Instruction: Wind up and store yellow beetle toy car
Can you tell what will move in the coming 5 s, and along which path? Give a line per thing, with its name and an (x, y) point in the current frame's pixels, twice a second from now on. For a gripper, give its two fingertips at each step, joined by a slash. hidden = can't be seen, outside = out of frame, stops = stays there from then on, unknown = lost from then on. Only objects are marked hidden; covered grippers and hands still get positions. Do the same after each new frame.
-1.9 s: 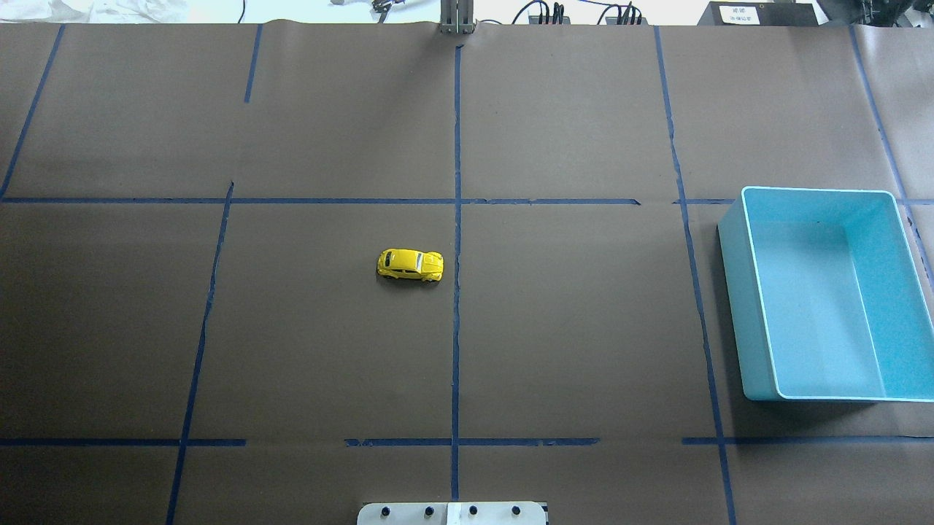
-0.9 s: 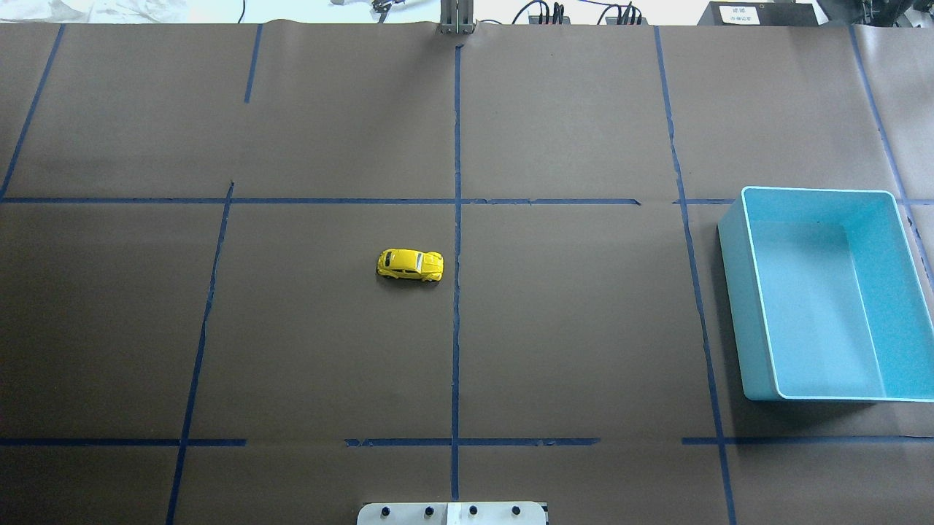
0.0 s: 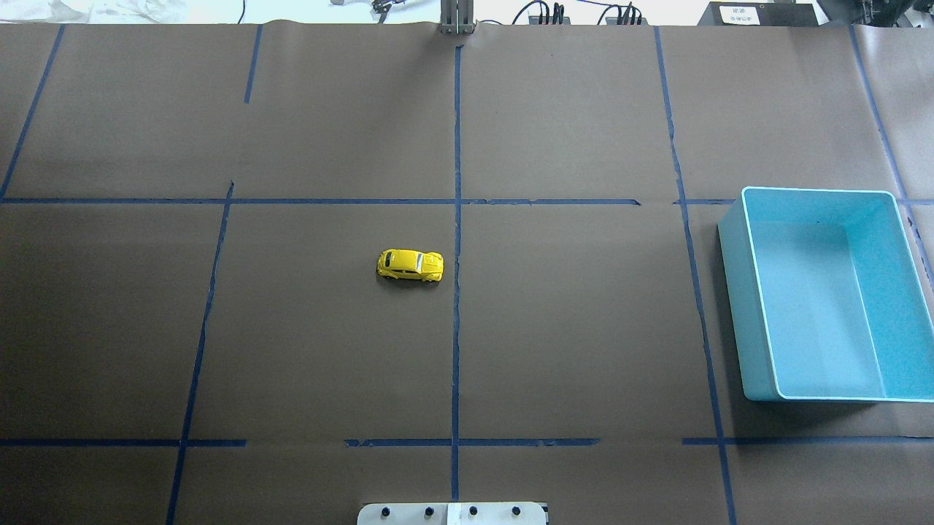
robot's left gripper: outside (4, 123)/(59, 147) (179, 152)/(199, 199) (289, 209)/(289, 262) (341, 225)/(338, 278) (383, 223)/(381, 272) (403, 236)/(401, 285) (401, 235)/(399, 284) (405, 232)/(403, 280) (410, 239)/(408, 285) (414, 245)/(412, 281)

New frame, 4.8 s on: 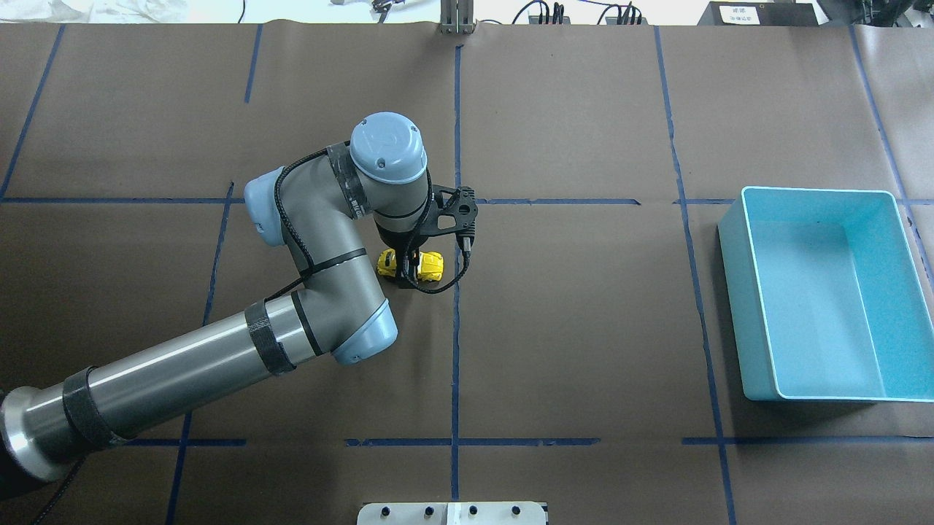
yellow beetle toy car: (410, 265) (410, 264) (411, 261) (412, 255) (408, 253) (410, 252) (413, 251) (413, 254) (407, 259) (397, 261) (379, 260)
robot's left gripper: (412, 243)/(411, 282) (415, 250)/(413, 277) (416, 250)/(415, 273) (415, 244)/(414, 267) (411, 240)/(409, 264) (414, 240)/(412, 263) (418, 237)/(416, 261) (419, 242)/(417, 265) (413, 247)/(411, 270) (401, 248)/(399, 271) (365, 247)/(362, 270)

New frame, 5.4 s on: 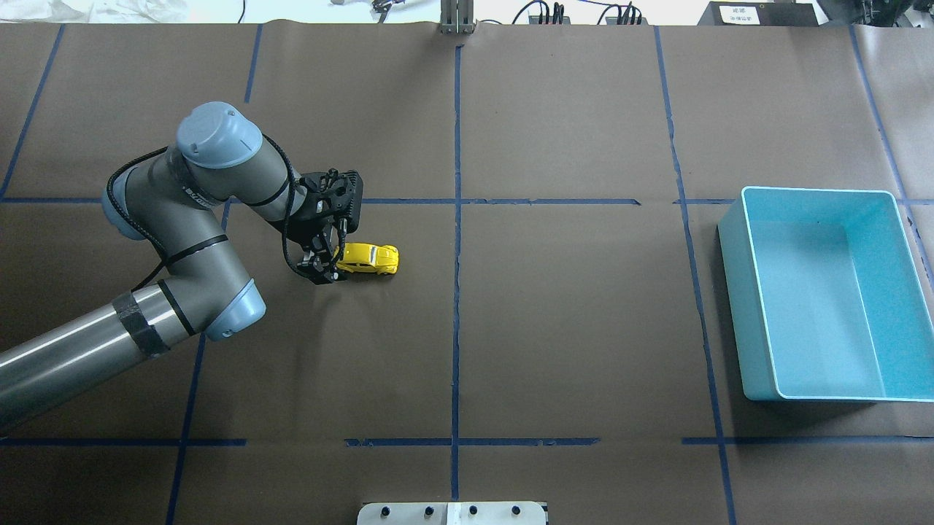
yellow beetle toy car: (366, 260) (512, 267) (667, 274) (684, 274) stops
robot's left gripper: (348, 237)/(342, 278) (339, 231)/(333, 278) (314, 206)/(311, 252) (260, 168)/(265, 215) (152, 149)/(169, 193) (28, 116)/(66, 150) outside outside outside outside outside
robot's right gripper: outside outside outside outside outside outside (886, 189)/outside (776, 196)/(821, 157) (703, 239)/(730, 188) (699, 258)/(709, 208) (703, 277)/(703, 225)

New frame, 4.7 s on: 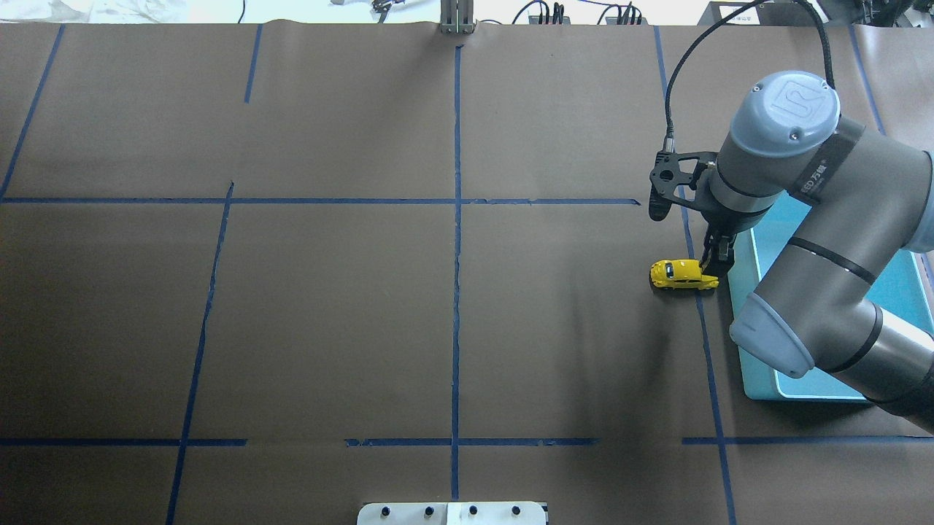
yellow beetle toy car: (684, 274) (684, 274) (684, 274) (684, 274) (684, 276) (692, 269) (706, 251) (718, 229) (749, 221) (796, 238) (815, 251)
robot's right gripper: (705, 264)/(710, 218) (695, 278)/(695, 227) (683, 291)/(680, 241) (684, 299)/(678, 249) (689, 298)/(683, 261) (688, 288)/(684, 259) (710, 266)/(708, 241) (708, 243)/(709, 217) (746, 232)/(746, 205) (804, 253)/(801, 225) (827, 269)/(823, 241)

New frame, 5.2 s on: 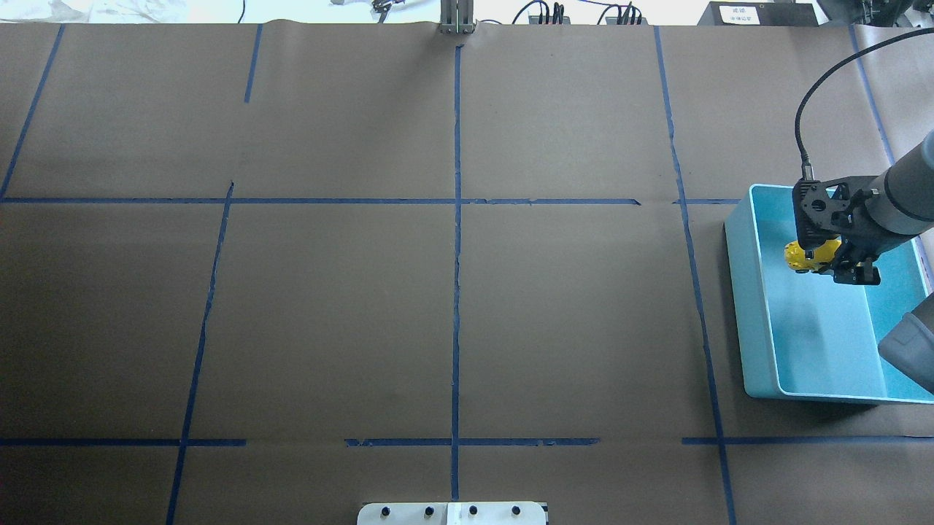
yellow beetle toy car: (819, 255) (813, 257) (807, 258) (787, 273) stops
robot's right gripper: (826, 270)/(822, 242) (818, 270)/(814, 244) (812, 273)/(808, 246) (799, 273)/(795, 242) (792, 285)/(786, 232) (824, 258)/(825, 206) outside outside outside stops

